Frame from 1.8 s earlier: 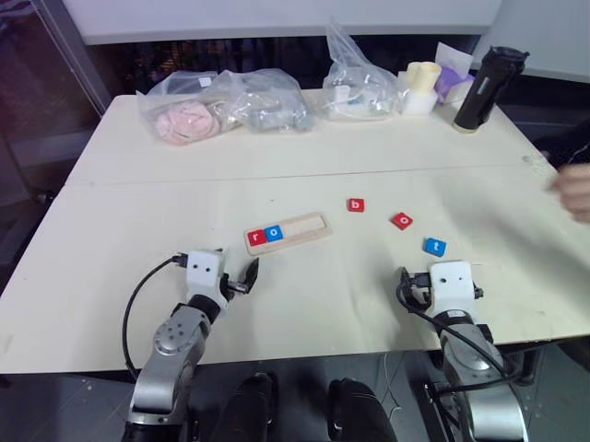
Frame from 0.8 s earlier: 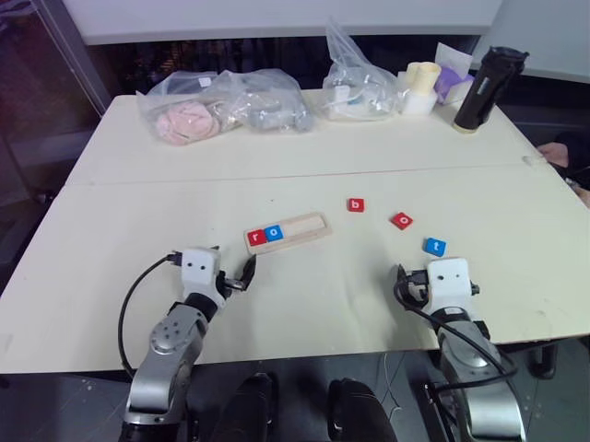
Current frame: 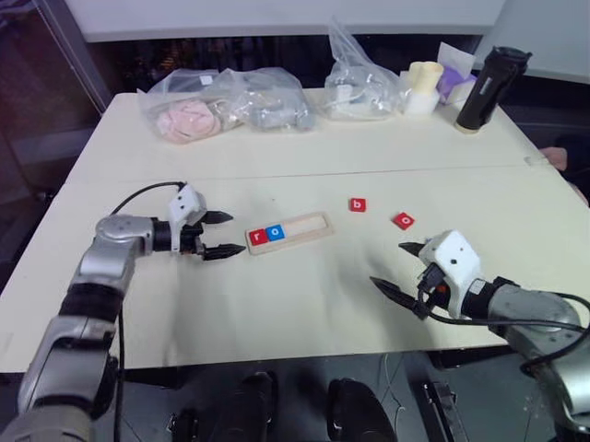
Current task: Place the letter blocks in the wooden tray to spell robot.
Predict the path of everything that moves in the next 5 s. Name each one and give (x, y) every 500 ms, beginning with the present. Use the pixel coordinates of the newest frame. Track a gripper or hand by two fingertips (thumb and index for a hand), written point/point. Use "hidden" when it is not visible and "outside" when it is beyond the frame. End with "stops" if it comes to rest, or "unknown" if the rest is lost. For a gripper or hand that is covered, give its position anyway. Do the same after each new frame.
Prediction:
wooden tray: (289, 233) (291, 232) (295, 231) (298, 232) (314, 246) (337, 267) (345, 277) (348, 280) (344, 280) (338, 279) (335, 278)
red letter r block: (258, 237) (260, 236) (264, 235) (267, 236) (283, 246) (303, 264) (310, 272) (314, 276) (311, 277) (306, 277) (300, 278)
blue letter o block: (275, 232) (277, 231) (280, 231) (284, 231) (300, 243) (322, 264) (329, 273) (333, 276) (329, 276) (324, 276) (319, 276)
red letter o block: (403, 220) (406, 221) (409, 222) (412, 222) (414, 223) (414, 223) (414, 223) (415, 224) (409, 222) (404, 220) hidden
left gripper: (233, 217)/(246, 248) (247, 223)/(255, 254) (259, 224)/(266, 256) (265, 225)/(271, 255) (281, 235)/(284, 265) (304, 252)/(303, 285) (312, 259)/(309, 294) (315, 264)/(314, 298) (307, 263)/(307, 301) (284, 255)/(287, 294) (248, 234)/(258, 272)
right gripper: (398, 245)/(370, 276) (395, 244)/(366, 278) (396, 241)/(367, 275) (398, 236)/(367, 270) (400, 232)/(368, 266) (401, 232)/(370, 265) (397, 233)/(367, 267) (396, 233)/(365, 268) (395, 232)/(365, 267) (381, 216)/(355, 245) (358, 190)/(332, 201)
human hand: (540, 150)/(549, 164) (543, 151)/(552, 165) (548, 154)/(556, 168) (549, 156)/(557, 169) (551, 157)/(560, 170) (551, 157)/(560, 170) (551, 156)/(560, 169) (554, 159)/(561, 170) (545, 154)/(553, 166) (535, 148)/(544, 161) (526, 142)/(536, 154)

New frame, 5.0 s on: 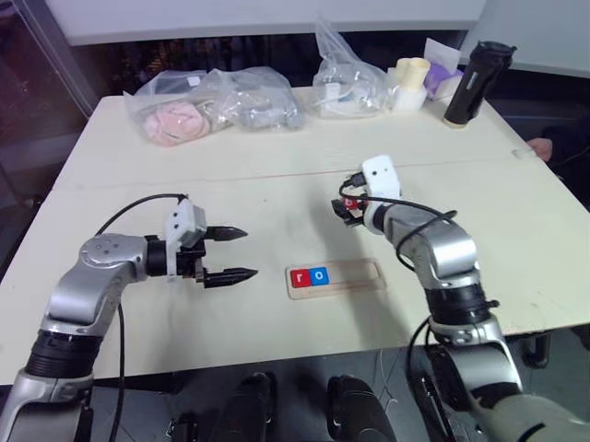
red letter b block: (349, 202) (345, 200) (361, 209) (402, 234) (412, 271) (412, 272) (412, 274) (386, 256) (349, 266) (343, 273) (345, 277)
left gripper: (248, 234)/(258, 272) (249, 233)/(262, 271) (252, 235)/(267, 273) (262, 242)/(275, 282) (266, 243)/(278, 284) (265, 241)/(278, 281) (264, 239)/(277, 278) (263, 235)/(276, 276) (267, 239)/(279, 281) stops
right gripper: (358, 190)/(332, 201) (354, 194)/(326, 204) (369, 205)/(346, 214) (409, 230)/(394, 239) (420, 266)/(403, 274) (416, 260)/(403, 283) (411, 253)/(404, 291) (383, 244)/(381, 268) (345, 255)/(346, 276) (336, 256)/(339, 284) (334, 253)/(339, 289)

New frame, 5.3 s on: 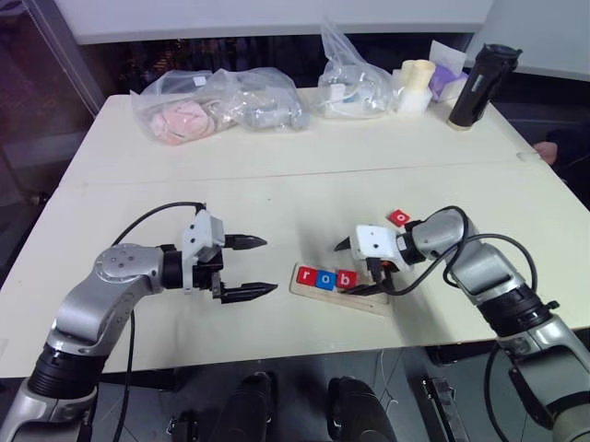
left gripper: (268, 242)/(278, 285) (270, 241)/(281, 284) (272, 241)/(282, 284) (273, 242)/(283, 285) (273, 242)/(284, 285) (275, 242)/(285, 285) (276, 243)/(287, 285) (276, 242)/(287, 283) (277, 240)/(288, 283) stops
right gripper: (333, 250)/(339, 292) (341, 234)/(342, 275) (350, 229)/(346, 269) (346, 231)/(343, 270) (344, 231)/(339, 270) (358, 216)/(347, 251) (404, 198)/(380, 213) (406, 206)/(379, 220) (402, 206)/(376, 227) (398, 209)/(379, 225) (405, 218)/(390, 231)

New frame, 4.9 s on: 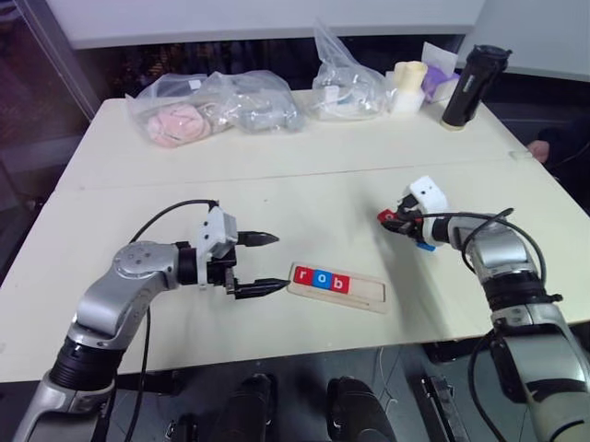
red letter o block: (388, 217) (435, 256) (442, 293) (444, 295) (444, 295) (442, 293) (433, 290) (383, 269) (366, 281) (365, 285) (366, 287)
right gripper: (395, 211)/(381, 224) (441, 247)/(426, 262) (448, 285)/(433, 297) (457, 272)/(433, 303) (453, 280)/(454, 320) (443, 274)/(446, 315) (432, 277)/(433, 304) (383, 258)/(382, 280) (366, 271)/(363, 292) (365, 274)/(363, 296) (369, 250)/(364, 290)
human hand: (527, 146)/(536, 157) (537, 147)/(546, 159) (533, 146)/(542, 157) (535, 146)/(544, 158) (535, 146)/(544, 158) (531, 146)/(540, 157) (530, 146)/(539, 158) (536, 150)/(545, 162) (535, 149)/(544, 160) (538, 156)/(548, 165) (542, 159)/(551, 168)

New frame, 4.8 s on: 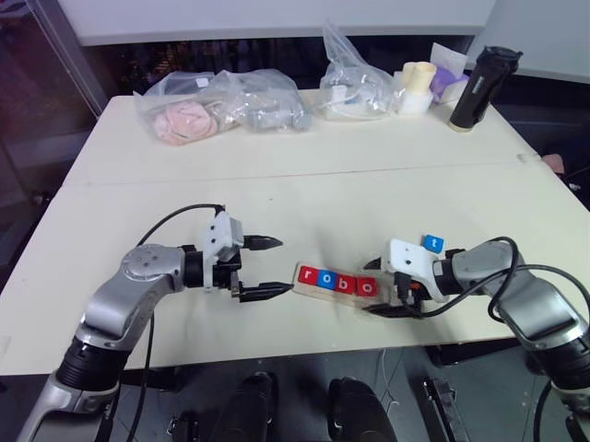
red letter o block: (366, 286) (367, 287) (366, 289) (364, 290) (363, 291) (365, 289) (365, 284) (367, 279) (371, 275) stops
right gripper: (362, 268)/(361, 308) (380, 224)/(368, 262) (380, 236)/(368, 273) (386, 247)/(373, 286) (396, 259)/(383, 298) (399, 253)/(384, 292) (397, 246)/(384, 284) (396, 237)/(384, 275) (398, 224)/(389, 264) (438, 210)/(415, 233) (449, 221)/(423, 233)

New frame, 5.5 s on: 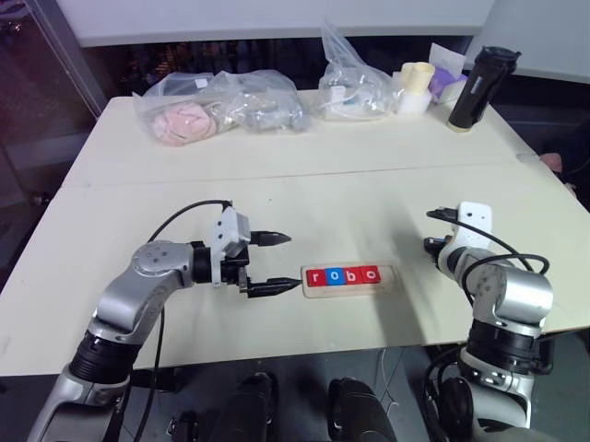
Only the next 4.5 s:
blue letter t block: hidden hidden (419, 281) (420, 281) (422, 282) (401, 272) (393, 275) (389, 276) stops
right gripper: (451, 238)/(425, 242) (437, 249)/(414, 260) (424, 262)/(400, 282) (427, 258)/(412, 291) (420, 266)/(417, 292) (399, 262)/(398, 283) (391, 265)/(391, 286) (386, 264)/(387, 289) (383, 260)/(386, 293) (382, 249)/(386, 288)

